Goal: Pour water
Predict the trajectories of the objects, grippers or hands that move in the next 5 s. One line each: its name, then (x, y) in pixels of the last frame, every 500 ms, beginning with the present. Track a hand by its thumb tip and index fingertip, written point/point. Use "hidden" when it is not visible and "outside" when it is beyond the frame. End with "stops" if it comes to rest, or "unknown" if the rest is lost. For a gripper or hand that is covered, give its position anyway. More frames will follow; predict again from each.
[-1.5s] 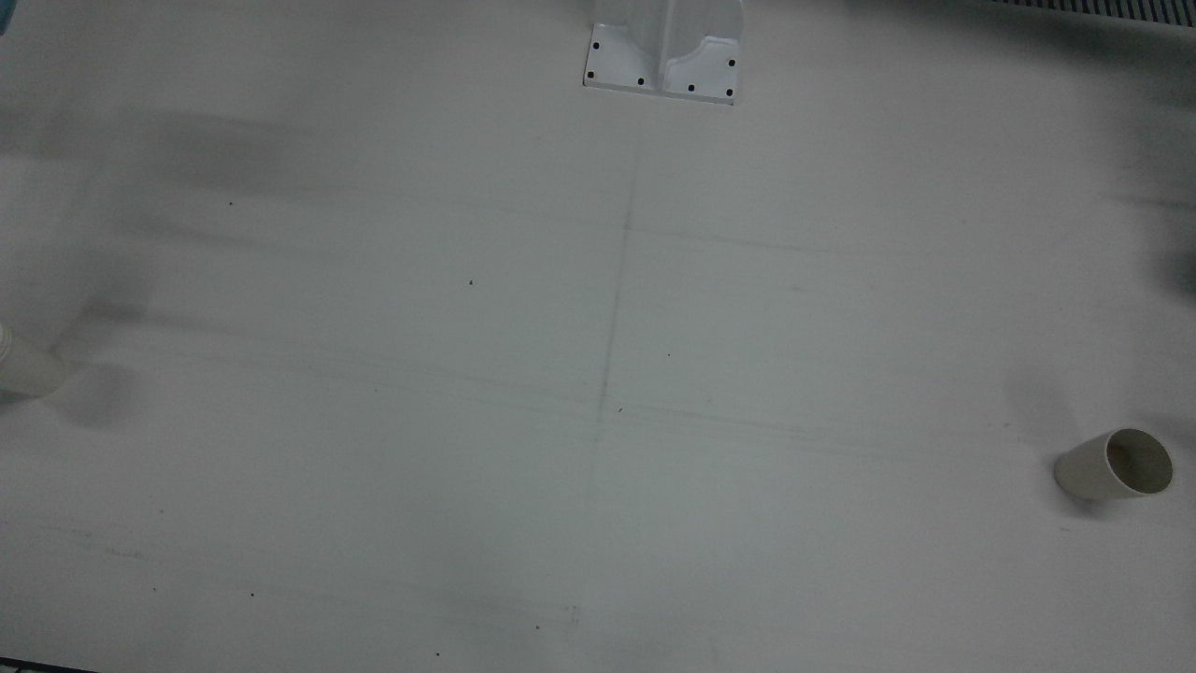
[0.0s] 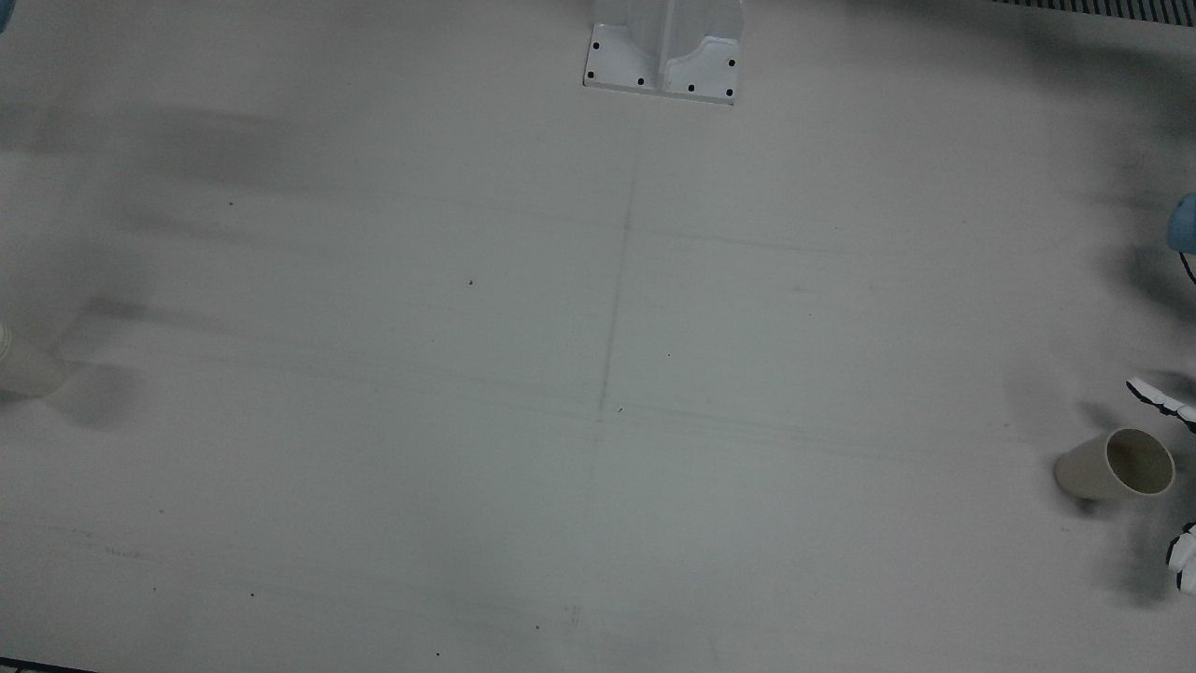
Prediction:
beige plastic cup: (1114, 466) (1108, 466) (1103, 467) (1099, 469) (1092, 466) (1088, 462) (1099, 454) (1110, 446) stops
left robot hand: outside outside outside outside outside outside outside (37, 286)/(0, 411) (51, 292)/(0, 416) (73, 301)/(0, 423) (88, 319)/(2, 429)
right robot hand: (1129, 381)/(1170, 565) (1096, 387)/(1124, 563) (1078, 394)/(1091, 534) (1069, 402)/(1065, 488) (1055, 415)/(1057, 486) (1044, 424)/(1052, 483) (1052, 413)/(1065, 478) (1060, 402)/(1077, 473) stops

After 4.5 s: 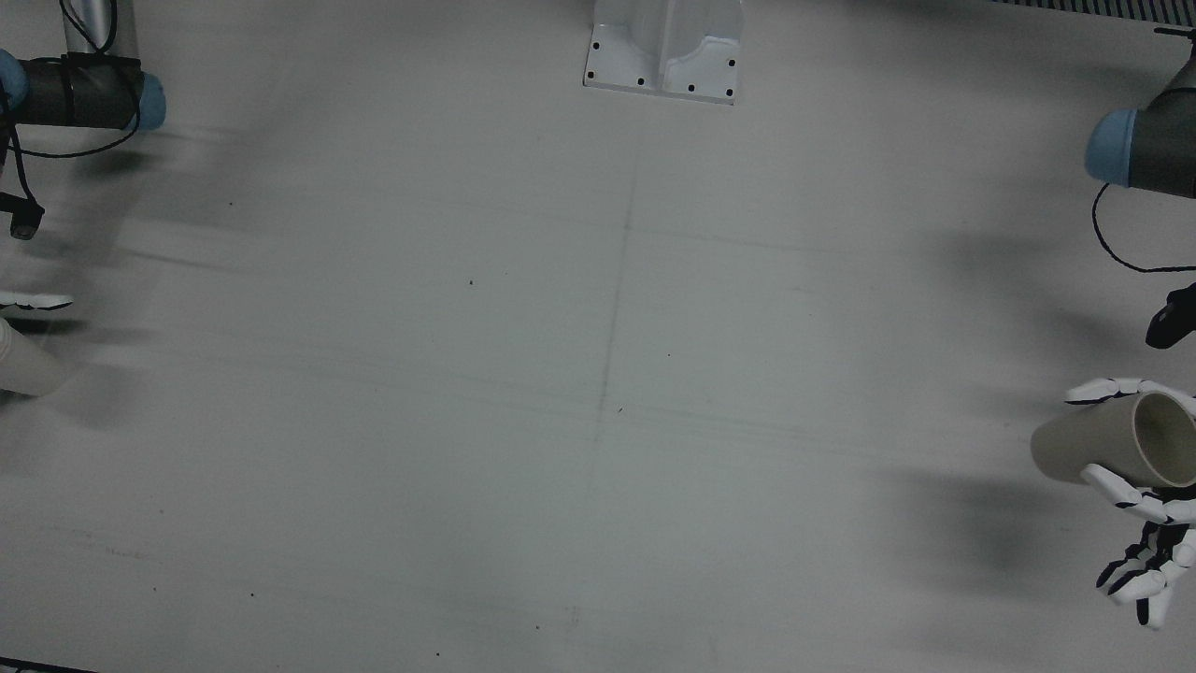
beige plastic cup: (1116, 441) (1117, 441) (1118, 441) (1042, 441) (908, 415) (717, 332) (527, 250) (460, 241) (428, 252) (437, 266) (448, 281)
white paper cup: (15, 361) (13, 358) (5, 352) hidden hidden hidden (41, 181) (130, 190) (244, 201) (293, 238) (339, 276)
left robot hand: (73, 301)/(0, 423) (87, 319)/(2, 429) (63, 345)/(14, 397) (39, 348)/(9, 378) (34, 327)/(10, 351) (64, 281)/(40, 291) (94, 234)/(70, 232) (164, 205)/(148, 239) (244, 181)/(240, 266) (288, 214)/(288, 299) (331, 250)/(333, 334)
right robot hand: (1067, 396)/(1086, 469) (1067, 398)/(1086, 469) (1068, 398)/(1087, 469) (992, 393)/(1003, 467) (866, 365)/(859, 439) (703, 290)/(670, 356) (540, 214)/(480, 272) (481, 208)/(415, 261) (450, 220)/(385, 271) (458, 235)/(394, 286) (469, 251)/(405, 303)

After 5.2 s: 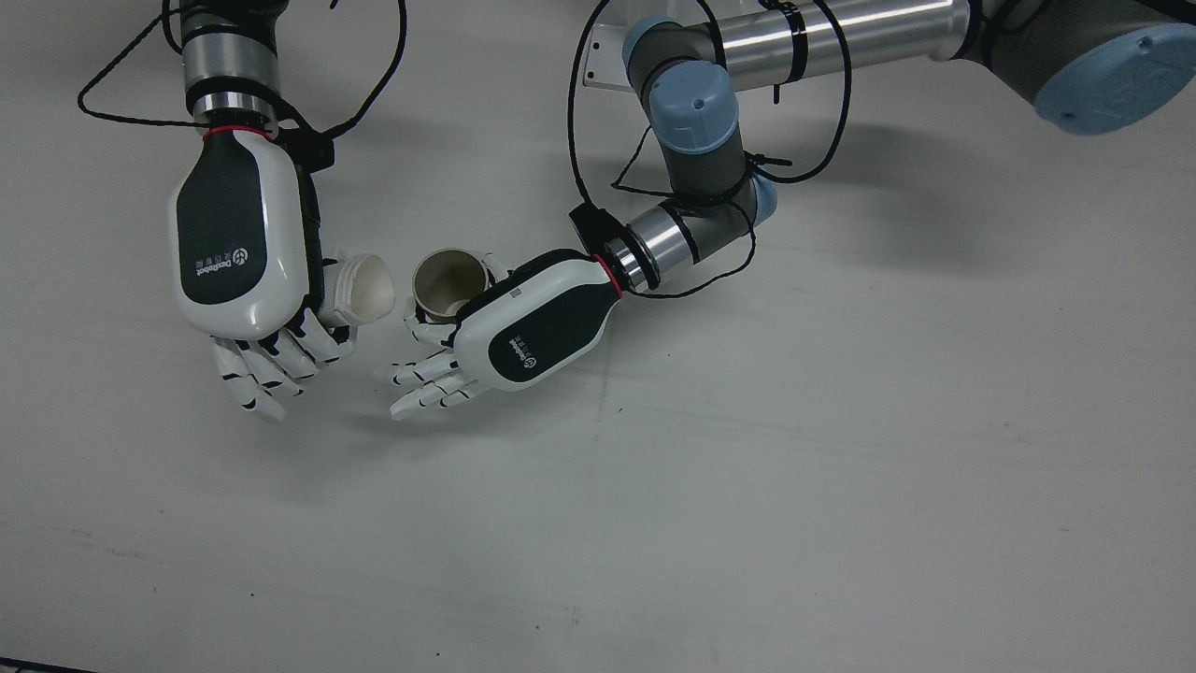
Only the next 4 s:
beige plastic cup: (452, 286) (532, 337) (613, 387) (752, 431) (870, 454) (966, 459) (1043, 464) (1060, 465) (1077, 467)
right robot hand: (473, 256)/(409, 308) (530, 299)/(485, 356) (586, 343)/(561, 404) (714, 380)/(694, 449) (827, 402)/(815, 472) (924, 413)/(921, 477) (1002, 419)/(1006, 481) (1021, 414)/(1023, 483) (1039, 409)/(1040, 485)

